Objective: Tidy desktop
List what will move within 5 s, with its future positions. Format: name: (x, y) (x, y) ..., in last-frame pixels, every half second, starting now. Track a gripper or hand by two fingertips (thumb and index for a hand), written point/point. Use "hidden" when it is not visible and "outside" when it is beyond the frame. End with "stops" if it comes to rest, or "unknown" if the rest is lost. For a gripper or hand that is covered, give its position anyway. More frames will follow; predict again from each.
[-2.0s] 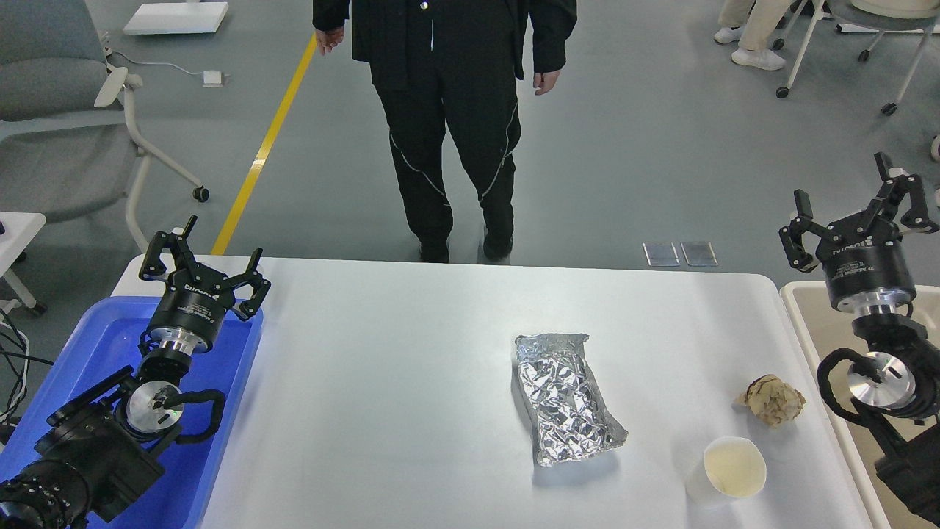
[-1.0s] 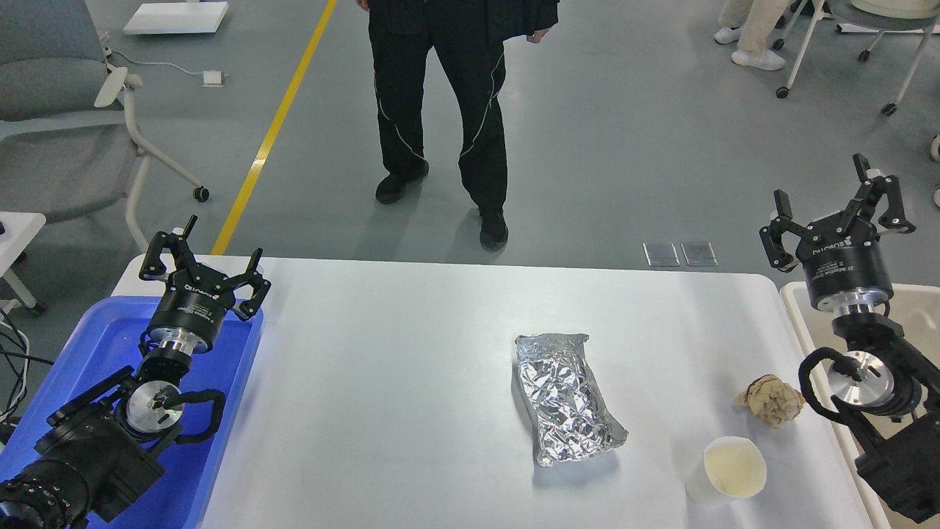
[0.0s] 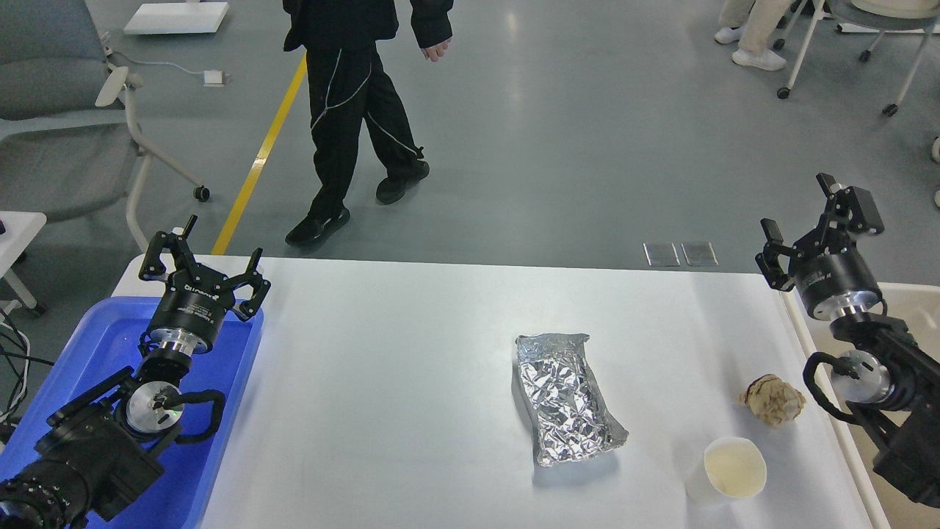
white paper cup: (727, 470) (727, 470) (727, 470) (727, 470) (727, 470) (727, 470) (727, 470) (731, 453) (721, 383) (723, 291) (804, 204)
human hand on the left: outside outside (109, 72)/(115, 82) (78, 100)/(83, 111) outside outside outside outside outside (29, 152)/(21, 159) (39, 149)/(32, 157)
human hand on the right: (426, 56)/(435, 62) (150, 56)/(158, 62) (327, 51)/(336, 58) (272, 60)/(276, 68) (223, 86)/(228, 95) (213, 120)/(223, 131) (293, 100)/(299, 106) (183, 115)/(193, 122) (189, 122)/(199, 129) (154, 145)/(171, 151) (207, 137)/(216, 143)
robot's right gripper: (830, 176)/(776, 214) (813, 135)/(797, 184) (758, 275)/(792, 287) (772, 441)/(812, 419) (731, 455)/(767, 430) (719, 459)/(755, 437) (716, 445)/(726, 440) (732, 436)/(732, 436) (725, 389)/(725, 389) (731, 284)/(731, 284) (813, 198)/(813, 198)

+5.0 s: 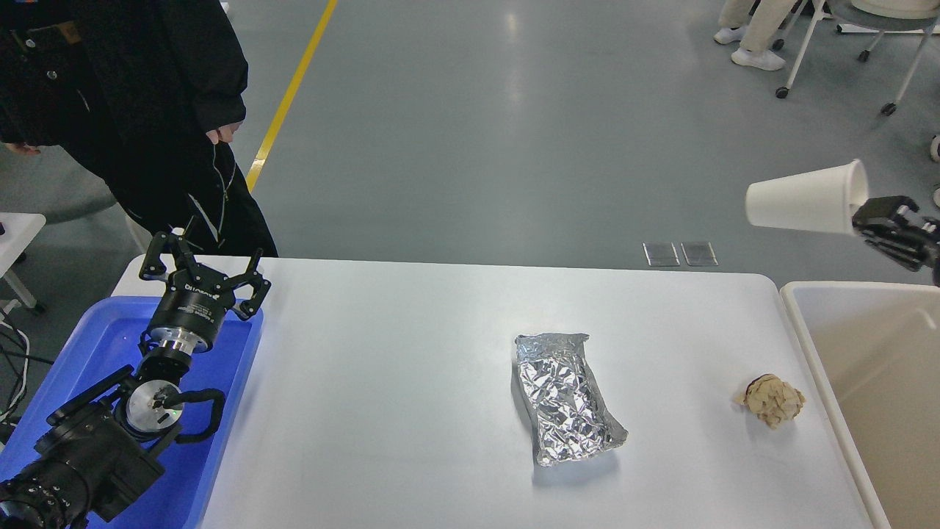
white paper cup: (808, 200) (929, 220) hidden hidden (927, 363) (913, 386) hidden hidden hidden hidden hidden
human hand on the right: (210, 137)/(219, 143) (190, 142)/(204, 144) (186, 146)/(201, 147) (186, 147)/(201, 148) (185, 148)/(200, 150) (184, 151)/(198, 152) (184, 151)/(198, 153) (185, 150)/(202, 159) (185, 150)/(202, 158) (185, 148)/(200, 150) (191, 147)/(203, 148)
robot's right gripper: (819, 196)/(819, 196) outside outside outside outside outside (933, 368)/outside outside outside outside/(920, 83) (923, 101)/(844, 146)

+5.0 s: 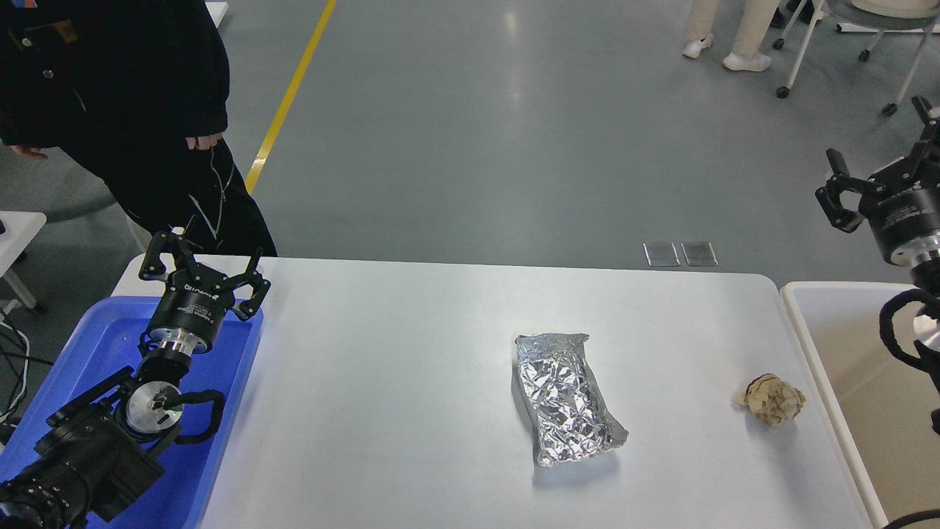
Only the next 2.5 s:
human hand on the left: (44, 150)/(45, 159) (28, 143)/(25, 149) outside outside outside outside
human hand on the right: (191, 147)/(203, 148) (271, 118)/(280, 118) (191, 110)/(207, 113) outside outside outside
robot's right gripper: (922, 102)/(843, 146) (873, 153)/(801, 190) (870, 182)/(802, 217) (873, 181)/(805, 217) (866, 195)/(799, 230) (860, 201)/(795, 237)

